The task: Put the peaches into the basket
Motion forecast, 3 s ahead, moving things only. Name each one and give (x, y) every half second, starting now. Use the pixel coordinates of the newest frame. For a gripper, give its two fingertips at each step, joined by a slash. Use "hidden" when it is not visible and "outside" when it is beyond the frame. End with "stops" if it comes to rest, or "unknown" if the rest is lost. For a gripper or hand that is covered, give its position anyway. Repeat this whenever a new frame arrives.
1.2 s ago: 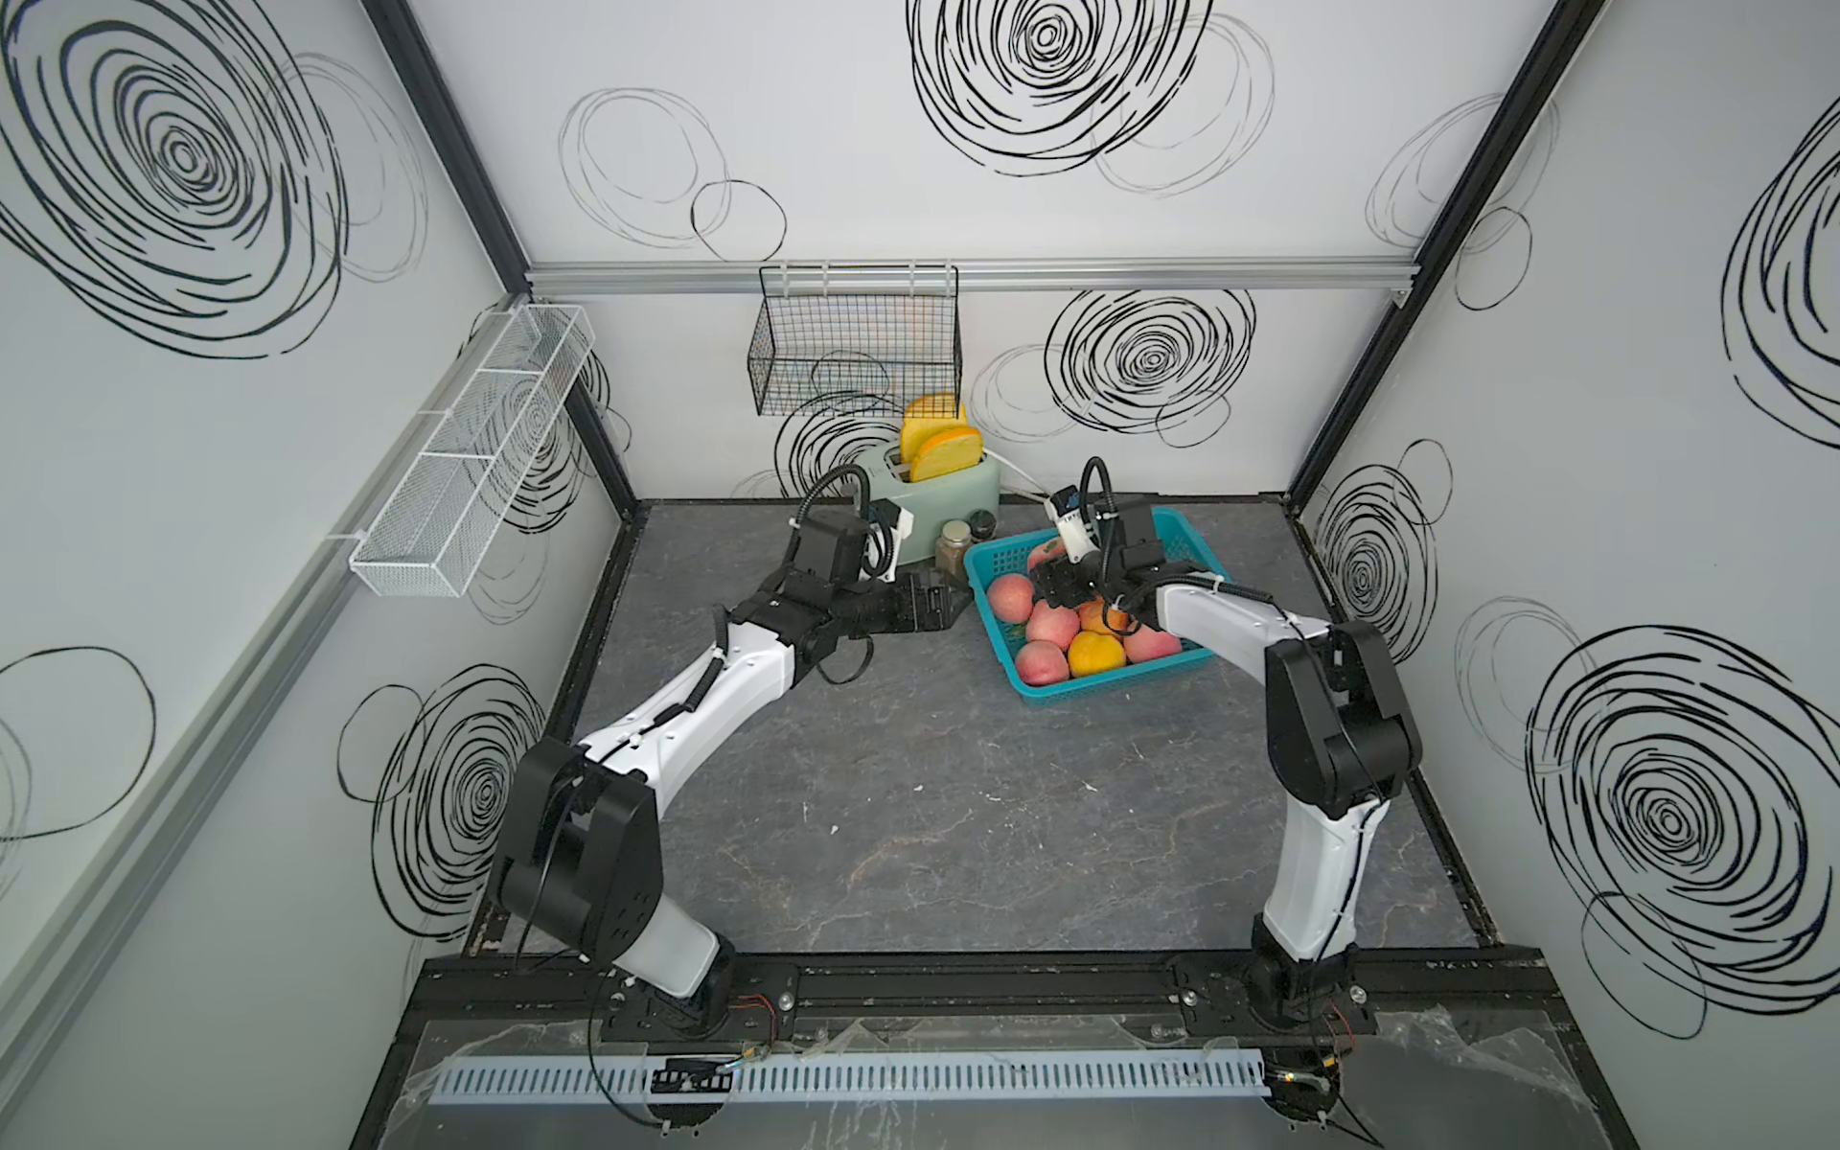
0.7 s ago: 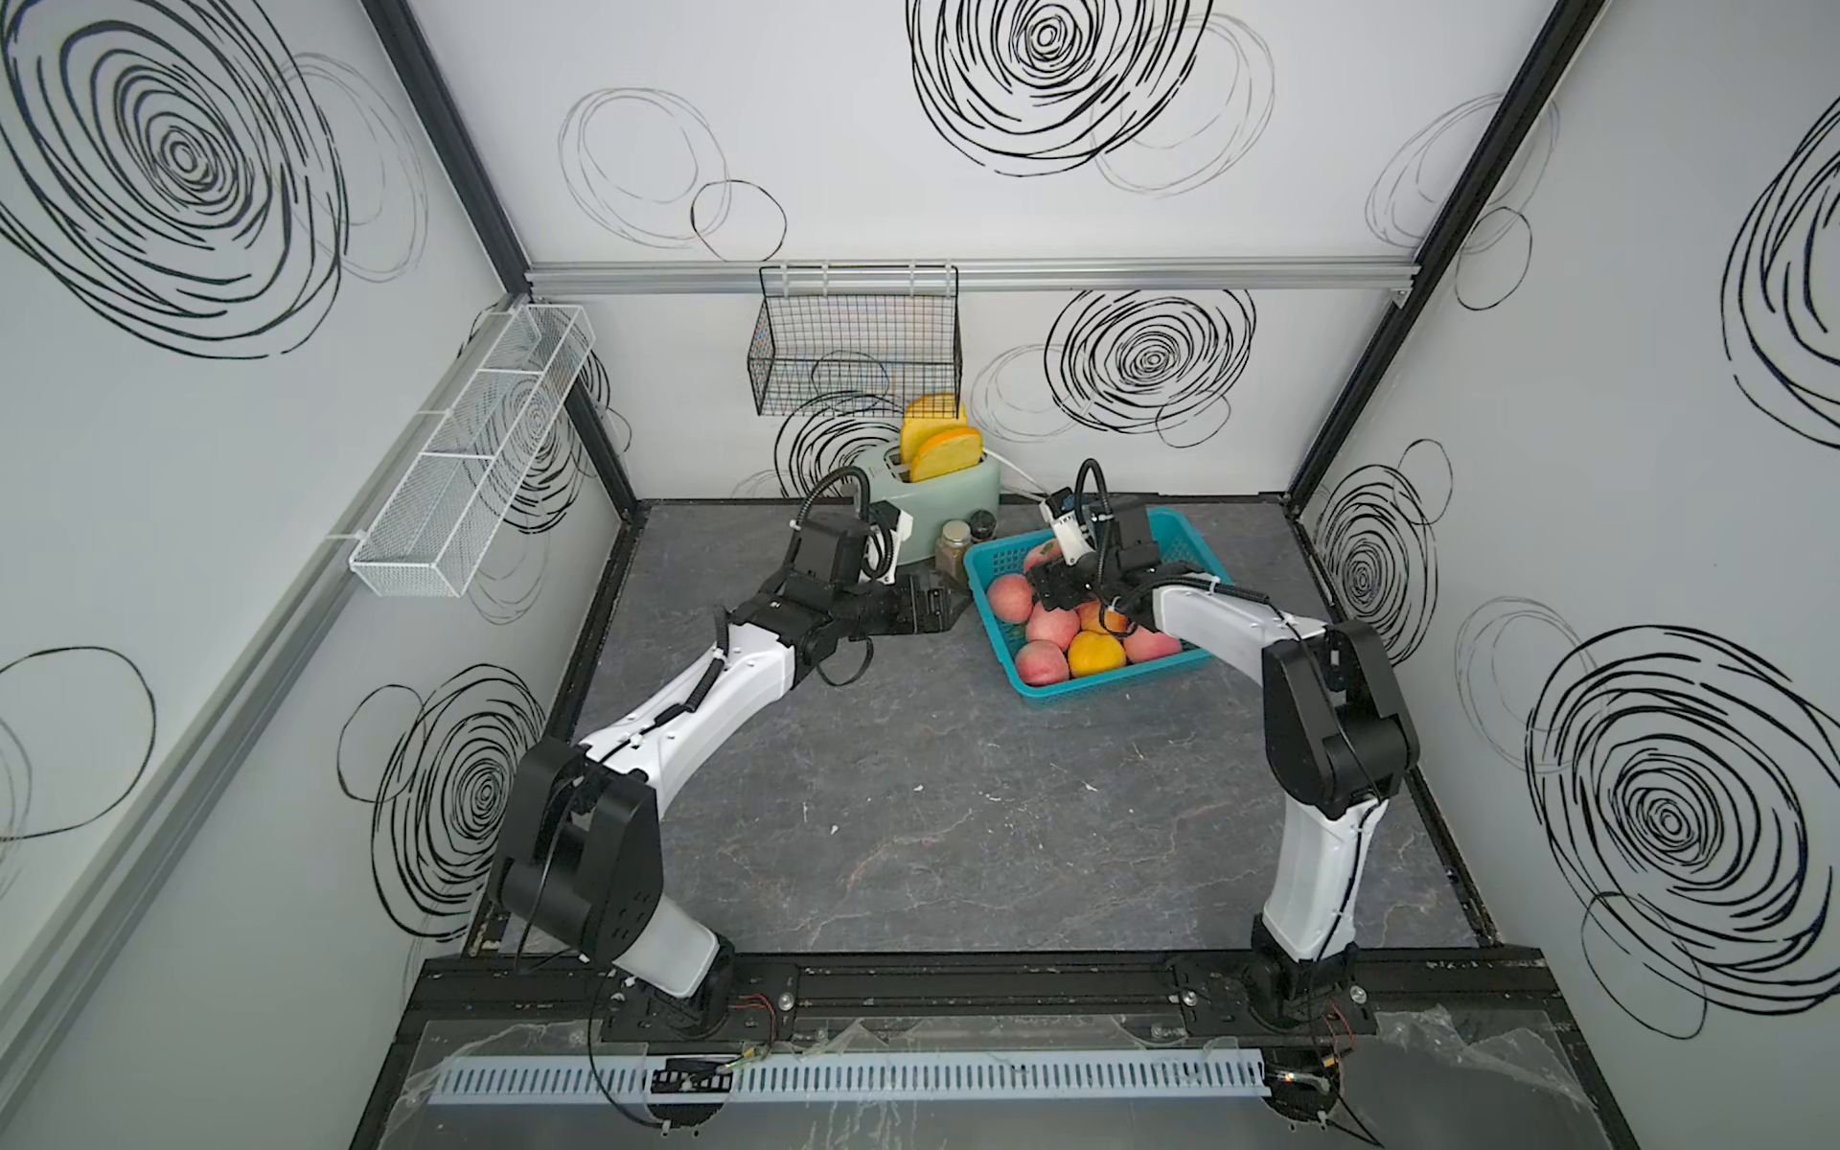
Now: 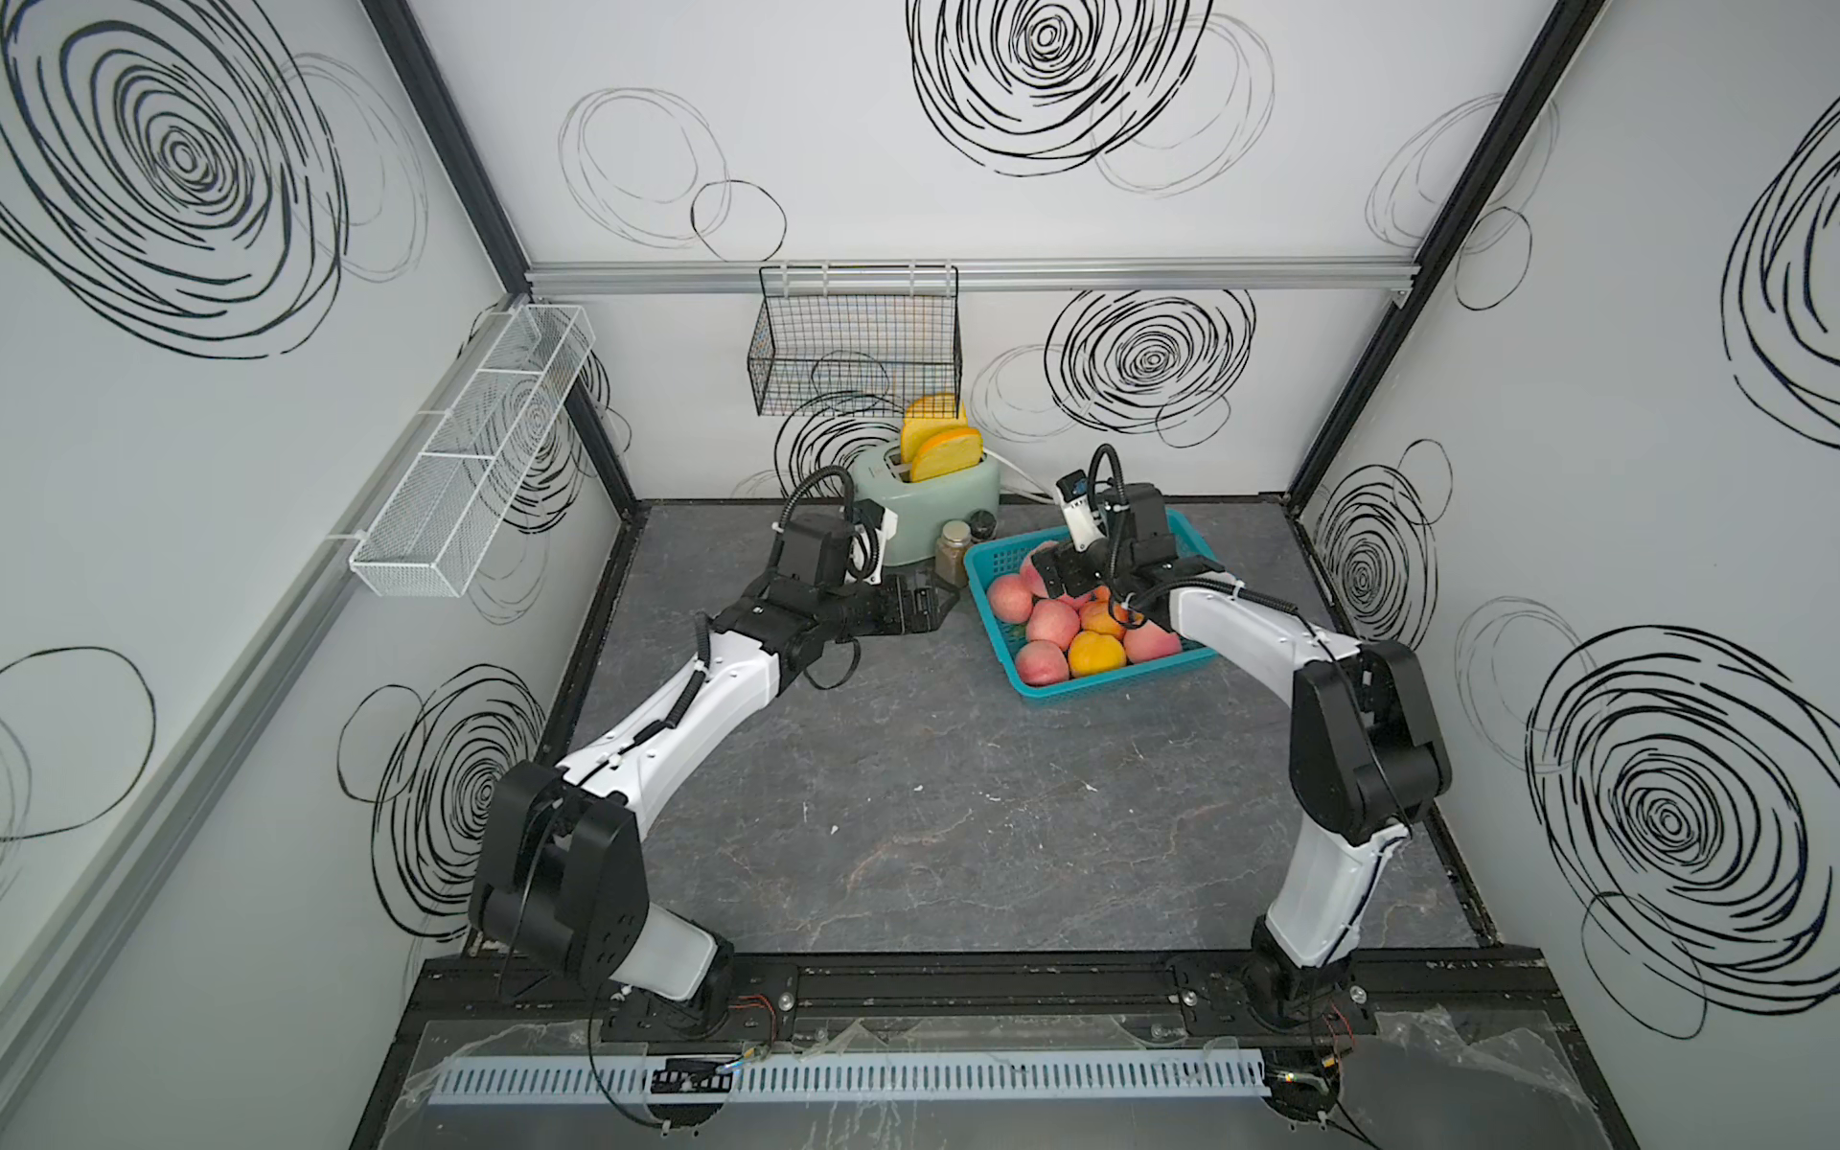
left gripper: (952, 609)/(943, 584) (899, 617)/(893, 591) (821, 647)/(815, 620) (788, 660)/(770, 628) (775, 669)/(757, 635) (780, 676)/(761, 642) (794, 676)/(776, 644)
right gripper: (1038, 575)/(1052, 549) (1112, 609)/(1117, 585) (1193, 657)/(1198, 631) (1179, 695)/(1185, 669) stops

